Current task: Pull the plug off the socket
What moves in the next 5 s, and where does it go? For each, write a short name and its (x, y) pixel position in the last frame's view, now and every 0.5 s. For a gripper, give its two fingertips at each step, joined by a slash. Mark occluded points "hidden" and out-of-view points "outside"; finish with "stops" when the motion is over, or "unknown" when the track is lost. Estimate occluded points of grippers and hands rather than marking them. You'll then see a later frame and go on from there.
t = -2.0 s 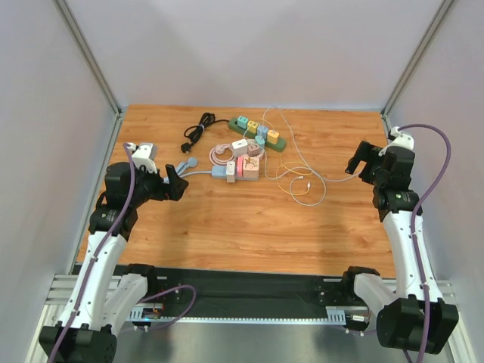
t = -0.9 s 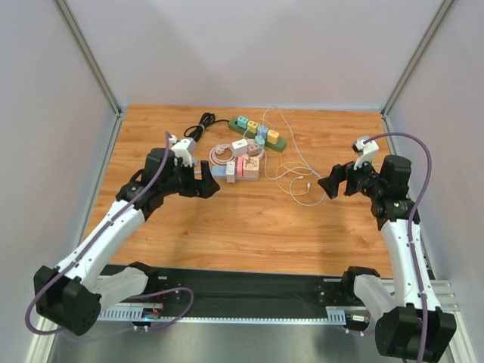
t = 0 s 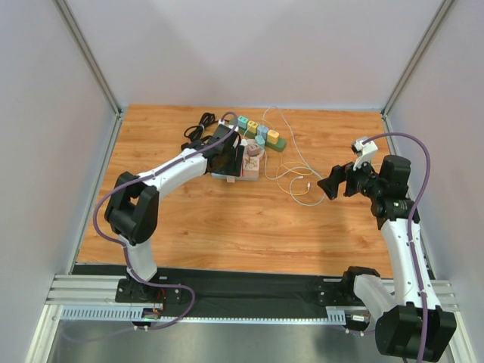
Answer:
white plug adapter: (231, 172) (231, 172) (230, 173) (230, 181) (234, 195) (240, 203) hidden hidden hidden hidden hidden
pink plug adapter: (240, 166) (240, 166) (239, 167) (239, 176) (243, 192) (250, 202) stops
beige cube adapter: (251, 166) (251, 166) (251, 169) (251, 178) (255, 195) (262, 207) stops
light blue power strip: (235, 173) (235, 173) (235, 174) (236, 182) (241, 198) (247, 206) stops
robot's left gripper: (221, 171)/(238, 173) (222, 173)/(236, 175) (226, 173)/(234, 174) (224, 181)/(232, 181) (232, 199)/(239, 201) (236, 204)/(243, 207) (236, 206)/(243, 209) (236, 205)/(243, 209) (235, 205)/(243, 209) (232, 196)/(239, 200) (222, 189)/(229, 192)
robot's right gripper: (318, 182)/(340, 172) (318, 182)/(340, 172) (318, 183)/(340, 173) (297, 198)/(311, 183) (259, 209)/(263, 197) (252, 211)/(252, 211) (251, 211)/(251, 211) (249, 206)/(249, 206) stops

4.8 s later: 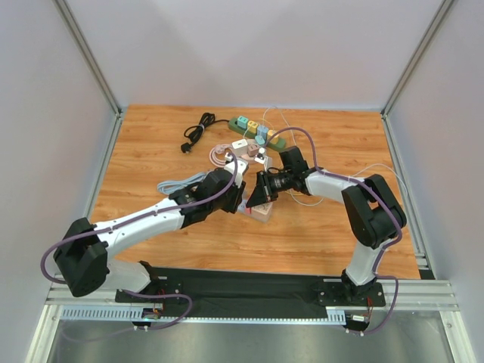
white plug adapter: hidden (208, 172) (180, 155) (158, 141) (155, 149) stops
robot's left gripper: (234, 195)/(241, 199) (201, 174)/(209, 175) (176, 160)/(181, 157) (156, 144)/(160, 139) (150, 155)/(158, 144) (135, 157)/(150, 143) (151, 167)/(169, 157) (192, 185)/(211, 184) (210, 206)/(231, 211) (212, 212)/(234, 220) (227, 202)/(247, 210)
robot's right gripper: (248, 205)/(248, 205) (254, 204)/(255, 204) (258, 202)/(259, 200) (264, 199)/(265, 196) (266, 198)/(267, 195) (269, 199)/(273, 189) (274, 196)/(278, 184) (276, 197)/(283, 179) (279, 196)/(287, 176) stops

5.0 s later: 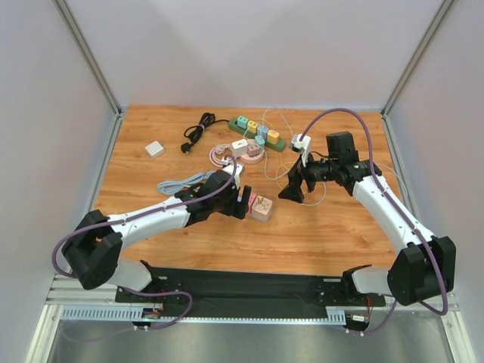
pink plug adapter: (250, 203) (250, 203) (250, 203) (250, 203) (250, 203) (250, 203) (250, 203) (250, 201) (249, 197) (240, 193) (209, 189)
robot's left gripper: (228, 201)/(248, 209) (237, 196)/(255, 202) (240, 197)/(253, 201) (244, 202)/(252, 205) (249, 204)/(253, 205) (250, 204)/(253, 205) (250, 203)/(253, 205) (248, 204)/(252, 206) (248, 197)/(251, 199) (235, 196)/(239, 198) (207, 192)/(211, 193)
robot's right gripper: (279, 195)/(287, 175) (278, 195)/(287, 176) (278, 195)/(287, 176) (278, 196)/(287, 177) (272, 195)/(277, 186) (260, 202)/(260, 202) (255, 211)/(255, 211) (253, 212)/(253, 212) (253, 212)/(253, 212) (258, 208)/(258, 208) (263, 199)/(263, 199)

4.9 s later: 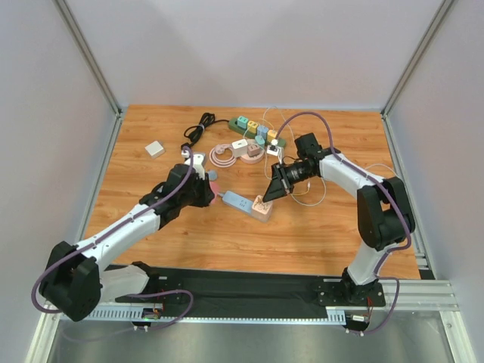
pink plug adapter: (213, 191) (181, 172) (168, 164) (156, 156) (151, 146) (152, 147) (154, 145) (159, 142) (171, 139) (176, 137) (176, 137)
robot's left gripper: (210, 194)/(214, 195) (182, 175)/(185, 174) (166, 165)/(169, 163) (156, 159)/(158, 156) (151, 148)/(153, 146) (152, 149)/(153, 146) (152, 146)/(154, 143) (148, 151)/(156, 140) (146, 148)/(156, 138) (179, 147)/(192, 144) (191, 183)/(204, 182)
robot's right gripper: (263, 200)/(263, 200) (267, 195)/(267, 195) (269, 192)/(269, 192) (270, 191)/(270, 191) (271, 191)/(271, 191) (272, 190)/(272, 190) (272, 191)/(272, 191) (272, 191)/(272, 191) (275, 194)/(275, 194) (268, 209)/(272, 192) (259, 215)/(268, 191)

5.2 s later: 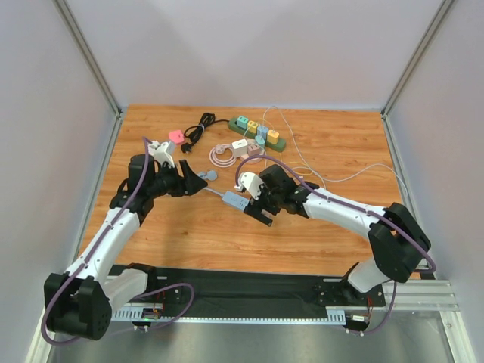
light blue power strip: (247, 206) (247, 206) (247, 207) (249, 207) (250, 208) (251, 208) (251, 209) (254, 209) stops
robot's left gripper: (194, 184)/(207, 183) (211, 189)/(222, 187) (230, 194)/(236, 191) (248, 195)/(248, 195) (252, 202)/(252, 202) (254, 201)/(254, 201) (254, 201)/(254, 201) (256, 200)/(256, 200) stops
robot's right gripper: (259, 217)/(269, 194) (258, 217)/(266, 199) (258, 216)/(265, 202) (259, 215)/(265, 201) (260, 215)/(267, 201) (265, 214)/(272, 203) (265, 217)/(272, 204) (269, 214)/(277, 203) (268, 216)/(276, 204) (272, 210)/(281, 201) (270, 214)/(278, 201)

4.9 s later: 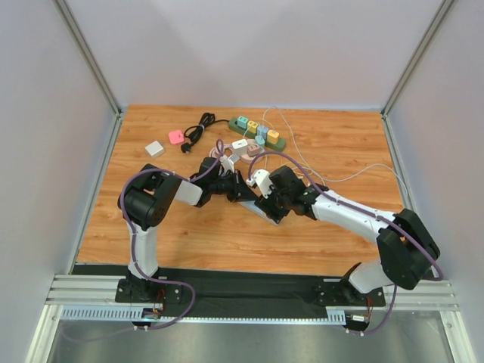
beige cube adapter: hidden hidden (281, 181) (275, 179) (271, 182) (270, 182) hidden (226, 169) hidden (159, 165) (158, 165)
robot's left gripper: (257, 199)/(257, 199) (257, 198)/(257, 198) (244, 185)/(255, 187) (247, 178)/(259, 200) (257, 167)/(267, 193) (272, 172)/(278, 190) (266, 173)/(273, 190) (235, 172)/(246, 185) (170, 161)/(185, 157) (153, 167)/(167, 161) (150, 167)/(164, 161)
robot's right gripper: (269, 214)/(278, 201) (273, 194)/(282, 181) (276, 185)/(287, 178) (273, 179)/(280, 180) (267, 183)/(273, 184) (267, 181)/(272, 183) (266, 181)/(275, 182) (277, 179)/(287, 175) stops

